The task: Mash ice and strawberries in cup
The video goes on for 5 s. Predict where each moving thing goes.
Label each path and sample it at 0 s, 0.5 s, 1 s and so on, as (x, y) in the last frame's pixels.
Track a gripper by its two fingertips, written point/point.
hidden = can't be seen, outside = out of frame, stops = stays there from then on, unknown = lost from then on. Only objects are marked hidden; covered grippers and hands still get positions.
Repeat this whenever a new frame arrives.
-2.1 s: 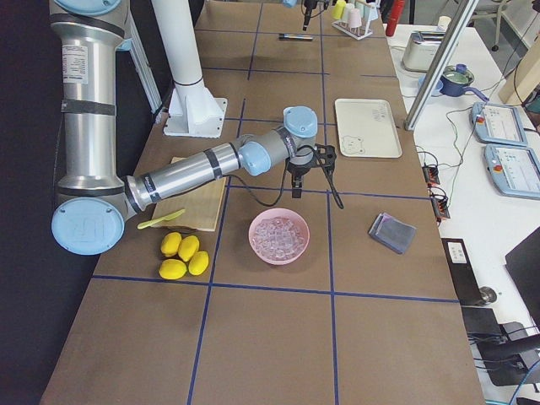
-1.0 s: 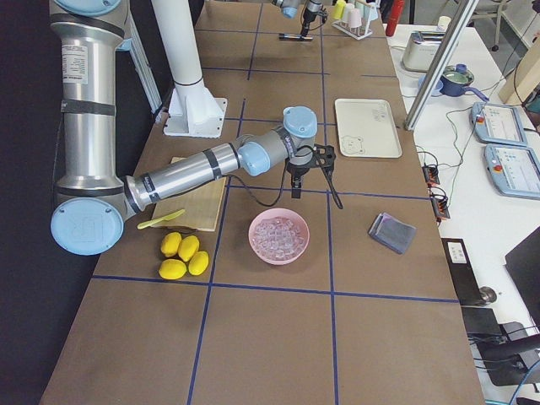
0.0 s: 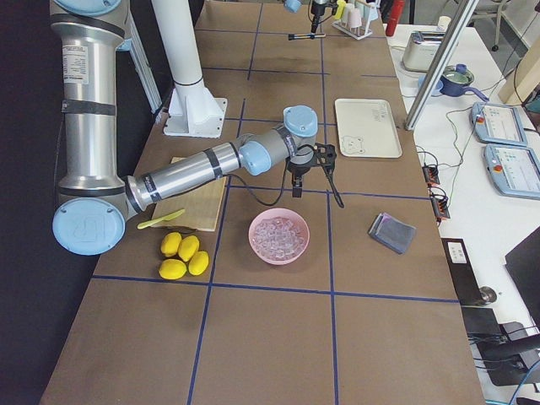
steel muddler with black tip: (306, 36) (302, 50) (300, 61) (300, 70) (300, 80) (294, 87) (293, 92) (292, 97) (291, 100) (290, 100) (291, 94)
robot's left gripper: (311, 36)/(310, 38) (311, 48)/(310, 50) (310, 61)/(306, 61) (312, 67)/(307, 68) (305, 73)/(300, 74) (298, 78)/(293, 81) (296, 83)/(291, 86) (296, 89)/(291, 92) stops

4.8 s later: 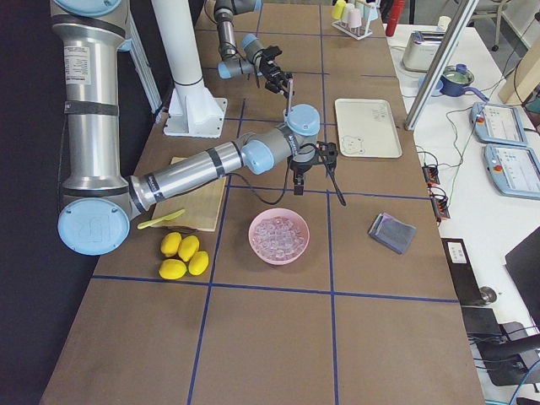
steel muddler with black tip: (289, 100) (294, 85) (299, 70) (306, 60) (316, 57) (313, 48) (306, 38) (298, 31) (291, 31) (290, 33) (288, 34)
robot's left gripper: (293, 93)/(288, 95) (294, 82)/(288, 85) (302, 61)/(297, 64) (309, 53)/(305, 57) (319, 51)/(316, 56) (325, 42)/(322, 46) (317, 33)/(315, 36) (302, 26)/(301, 29) (295, 29)/(294, 32) stops

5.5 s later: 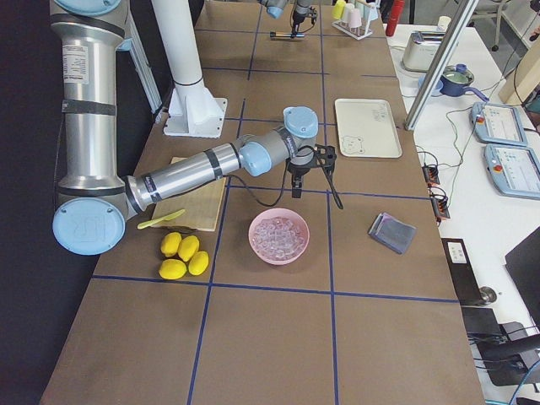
robot's left gripper: (291, 33)/(290, 36) (290, 33)/(290, 37) (290, 31)/(290, 38) (291, 26)/(290, 36) (294, 11)/(293, 20) outside outside outside outside outside outside
robot's right gripper: (298, 171)/(296, 195) (298, 171)/(296, 195) (298, 171)/(296, 195) (298, 171)/(296, 195) (298, 171)/(297, 194) (298, 184)/(297, 208) (291, 231)/(294, 259) (290, 248)/(293, 277) (292, 250)/(295, 279) (302, 256)/(305, 285) (306, 254)/(309, 284)

